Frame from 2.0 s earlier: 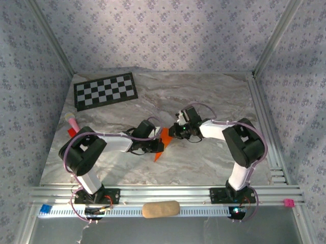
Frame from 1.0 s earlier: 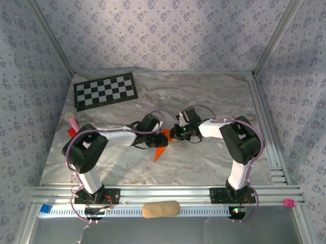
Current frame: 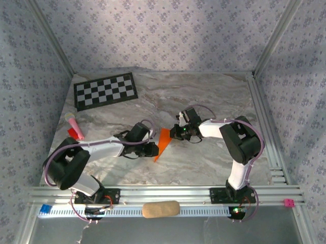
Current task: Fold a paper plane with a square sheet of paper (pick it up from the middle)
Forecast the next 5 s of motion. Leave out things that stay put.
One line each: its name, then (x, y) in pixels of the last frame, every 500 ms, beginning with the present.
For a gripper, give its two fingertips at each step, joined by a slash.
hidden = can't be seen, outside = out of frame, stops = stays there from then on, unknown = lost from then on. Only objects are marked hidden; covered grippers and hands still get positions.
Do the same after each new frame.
orange folded paper plane: (164, 141) (164, 141) (164, 141) (165, 141) (165, 140) (166, 140) (169, 140) (169, 138) (170, 138) (169, 139) (168, 140)
robot's left gripper: (156, 153)/(158, 153) (162, 150)/(164, 150) (155, 161)/(156, 161) (150, 145)/(153, 144) (157, 147)/(161, 146) (159, 147)/(162, 147) (164, 147)/(164, 147) (165, 143)/(165, 143) (165, 144)/(166, 144) stops
robot's right gripper: (170, 136)/(171, 137) (170, 136)/(171, 137) (170, 136)/(171, 137) (172, 130)/(176, 131) (177, 137)/(181, 138) (177, 138)/(181, 139) (176, 138)/(180, 139) (173, 134)/(180, 137) (174, 138)/(176, 139) (173, 138)/(173, 138) (172, 139)/(173, 139)

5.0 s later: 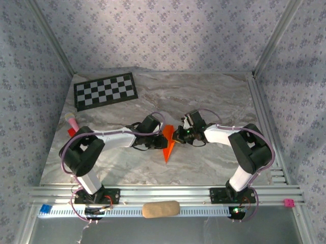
orange folded paper plane: (168, 140) (169, 141) (169, 141) (169, 141) (165, 139) (162, 138) (161, 139) (161, 139) (163, 138) stops
robot's left gripper: (164, 146)/(167, 146) (165, 147)/(169, 147) (167, 147)/(170, 147) (169, 148)/(170, 148) (163, 143)/(163, 143) (158, 144)/(159, 144) (158, 144)/(159, 144) (158, 144)/(160, 144) (158, 143)/(164, 143) stops
robot's right gripper: (172, 139)/(173, 139) (173, 139)/(173, 139) (173, 139)/(174, 139) (173, 140)/(174, 140) (177, 132)/(182, 136) (180, 134)/(187, 138) (180, 135)/(187, 139) (181, 135)/(187, 139) (184, 135)/(190, 138) stops

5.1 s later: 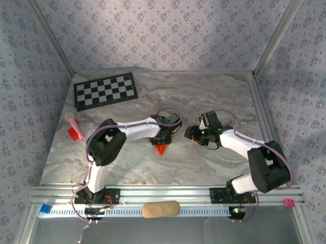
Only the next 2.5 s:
robot's left gripper: (157, 142)/(164, 141) (156, 140)/(165, 139) (152, 133)/(163, 132) (92, 127)/(110, 121) (91, 124)/(109, 122) (93, 119)/(110, 118)
robot's right gripper: (185, 135)/(192, 139) (185, 135)/(192, 139) (191, 129)/(200, 132) (216, 118)/(231, 118) (216, 121)/(231, 120) (216, 117)/(234, 118)

